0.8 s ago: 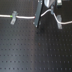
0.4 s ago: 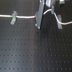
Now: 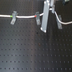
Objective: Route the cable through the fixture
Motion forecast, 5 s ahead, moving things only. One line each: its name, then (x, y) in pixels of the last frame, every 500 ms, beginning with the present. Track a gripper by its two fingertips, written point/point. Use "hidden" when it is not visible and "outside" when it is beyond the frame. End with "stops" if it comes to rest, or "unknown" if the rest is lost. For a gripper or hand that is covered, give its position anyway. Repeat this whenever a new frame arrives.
white cable with coloured marks: (38, 16) (38, 16) (37, 16) (38, 16) (38, 15) (38, 15) (40, 15) (43, 13) (43, 14) (43, 16) (42, 18)
robot gripper: (53, 13)/(54, 12) (53, 13)/(53, 11) (52, 12)/(52, 11) (53, 12)/(52, 10) (54, 11)/(53, 10) (54, 10)/(53, 9) (56, 6)/(55, 5) outside outside outside (59, 7)/(58, 7)

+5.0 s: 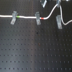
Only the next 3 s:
white cable with coloured marks: (42, 18) (42, 19) (42, 20) (42, 20) (42, 20) stops
robot gripper: (59, 7)/(58, 7) (57, 7)/(56, 6) (53, 6)/(52, 5) (53, 10)/(52, 9) (54, 15)/(52, 14) (54, 17)/(53, 16) (53, 21)/(52, 20)

